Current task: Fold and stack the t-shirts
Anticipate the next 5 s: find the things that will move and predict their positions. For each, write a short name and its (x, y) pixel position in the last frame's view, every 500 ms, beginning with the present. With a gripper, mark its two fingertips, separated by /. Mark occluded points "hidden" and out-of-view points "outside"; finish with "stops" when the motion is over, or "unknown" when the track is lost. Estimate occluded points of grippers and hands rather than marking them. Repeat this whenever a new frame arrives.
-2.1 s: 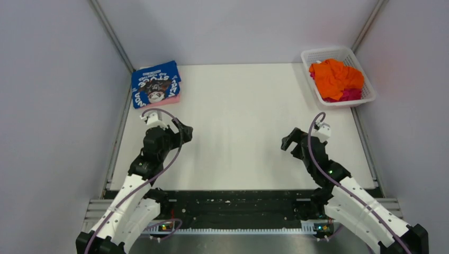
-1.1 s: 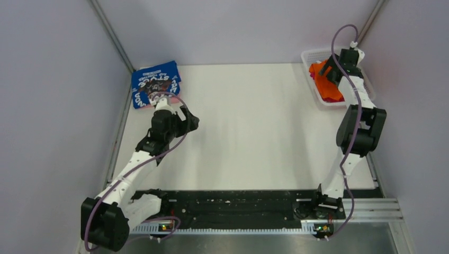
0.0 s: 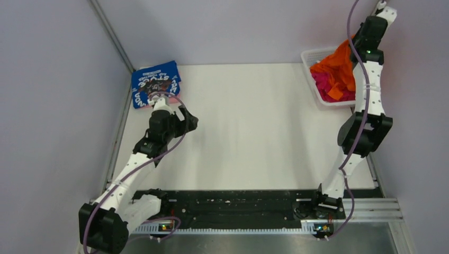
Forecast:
orange t-shirt: (341, 68) (340, 42) (269, 83) (226, 127) (230, 143) (230, 143) (230, 144) (227, 146) (226, 147) (228, 131) (234, 110)
robot's left gripper: (180, 125)/(197, 119) (178, 123)/(195, 116) (169, 129)/(186, 120) (163, 140)/(179, 129) (187, 149)/(202, 140) (205, 143)/(216, 139) (213, 144)/(213, 144) (209, 139)/(209, 139) (205, 138)/(205, 138) (194, 108)/(194, 108) (161, 82)/(161, 82)
robot's right gripper: (359, 41)/(359, 41) outside (262, 2)/(262, 1) (275, 112)/(286, 112) (281, 121)/(301, 124) (254, 134)/(273, 132) (244, 119)/(263, 116) (243, 120)/(256, 118) (260, 125)/(260, 124) (273, 91)/(273, 91) (301, 72)/(302, 72)

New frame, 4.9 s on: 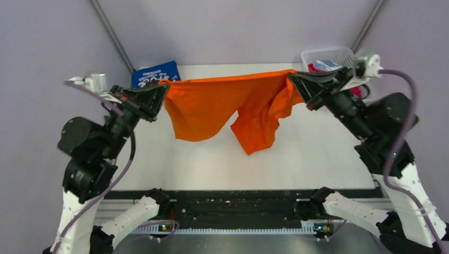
orange t-shirt: (233, 104) (238, 129) (234, 138) (238, 141) (238, 141) (237, 127) (238, 115) stops
robot's left gripper: (168, 82)/(168, 82) (161, 67)/(161, 67) (183, 90)/(194, 86) (181, 104)/(198, 96) (192, 146)/(209, 138) (195, 126)/(211, 117) (185, 125)/(202, 117) (167, 149)/(181, 138) (176, 146)/(181, 142) (181, 139)/(181, 139) (180, 144)/(180, 144)
robot's right gripper: (291, 71)/(291, 71) (311, 63)/(312, 62) (268, 82)/(270, 81) (265, 92)/(285, 91) (269, 137)/(287, 141) (265, 116)/(282, 121) (276, 103)/(294, 109) (288, 122)/(305, 133) (290, 134)/(308, 143) (281, 146)/(301, 151) (272, 163)/(284, 164)

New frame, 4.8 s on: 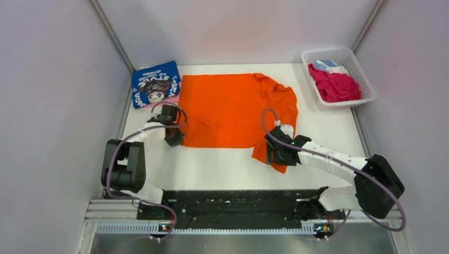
orange t-shirt: (239, 114) (239, 114) (236, 110) (242, 93) (247, 121) (245, 152) (241, 154) (236, 143) stops
robot's left gripper: (180, 143)/(180, 143) (180, 144)/(180, 144) (178, 133)/(178, 133) (157, 82)/(157, 82) (107, 75)/(107, 75) (145, 82)/(145, 82) (175, 114)/(175, 114) (180, 95)/(182, 93) (177, 96)/(192, 86) (191, 124)/(206, 115) (189, 130)/(204, 122)
robot's right gripper: (270, 161)/(285, 161) (275, 166)/(283, 167) (280, 146)/(280, 146) (315, 76)/(315, 76) (394, 48)/(395, 48) (352, 60)/(353, 60) (292, 90)/(292, 90) (273, 81)/(275, 81) (274, 90)/(292, 93) (283, 118)/(301, 125) (275, 118)/(291, 125)

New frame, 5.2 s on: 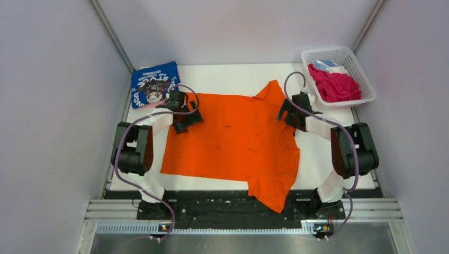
orange t-shirt: (234, 141) (234, 140) (234, 140) (234, 140) (234, 140) (234, 139) (235, 138) (237, 131) (242, 118) stops
robot's left gripper: (187, 130)/(202, 122) (186, 130)/(202, 121) (187, 127)/(202, 119) (185, 129)/(201, 121) (185, 131)/(201, 122) (182, 126)/(198, 118) (181, 128)/(198, 120) (186, 120)/(202, 112) (192, 109)/(207, 101) (176, 128)/(194, 118) (168, 155)/(178, 144)
robot's right gripper: (279, 118)/(296, 125) (287, 121)/(305, 126) (261, 104)/(279, 107) (248, 91)/(264, 95) (236, 76)/(250, 79) (248, 86)/(266, 87) (269, 123)/(288, 125) (273, 111)/(291, 114) (277, 95)/(294, 99) (284, 97)/(304, 103) (289, 114)/(307, 123)

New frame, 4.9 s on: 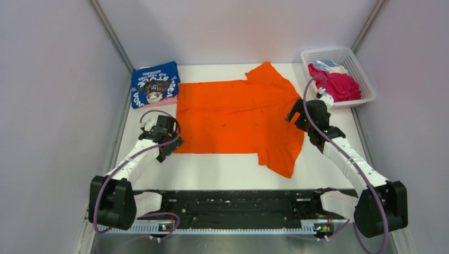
orange t-shirt: (242, 118) (242, 118) (242, 118) (241, 122) (241, 125) (241, 130) (240, 130) (239, 124) (239, 119) stops
robot's left gripper: (165, 156)/(178, 145) (173, 151)/(177, 146) (178, 147)/(178, 147) (172, 157)/(172, 157) (172, 159)/(172, 159) (171, 164)/(171, 164) (172, 166)/(172, 166) (172, 150)/(172, 150) (171, 142)/(171, 142) (169, 141)/(171, 137) (160, 134)/(171, 118)
robot's right gripper: (289, 114)/(308, 123) (289, 114)/(308, 123) (292, 119)/(311, 128) (284, 153)/(301, 156) (276, 173)/(289, 174) (284, 187)/(284, 187) (279, 172)/(279, 172) (279, 135)/(280, 135) (280, 118)/(280, 118) (278, 109)/(278, 109) (265, 107)/(283, 109)

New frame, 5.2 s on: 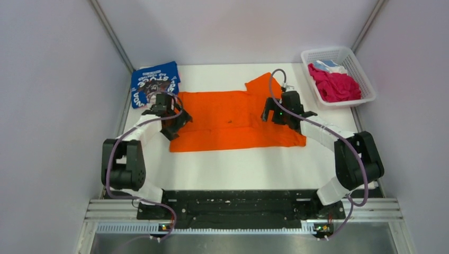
orange t-shirt: (239, 119) (242, 123) (245, 141) (243, 145) (243, 145) (243, 145) (243, 145) (243, 146) (243, 146) (242, 150) (241, 154)
robot's left gripper: (178, 135)/(191, 122) (184, 140)/(197, 127) (184, 156)/(197, 144) (173, 145)/(189, 132) (172, 114)/(184, 107) (177, 118)/(183, 115) (182, 118)/(182, 118) (181, 121)/(181, 121) (182, 120)/(182, 120) (181, 127)/(181, 127) (177, 125)/(177, 125)
robot's right gripper: (262, 116)/(280, 119) (270, 135)/(288, 141) (279, 156)/(296, 164) (279, 134)/(297, 141) (269, 107)/(288, 111) (263, 90)/(280, 92) (265, 98)/(276, 99) (272, 99)/(275, 100) (274, 104)/(274, 105) (276, 116)/(276, 116) (285, 131)/(285, 131)

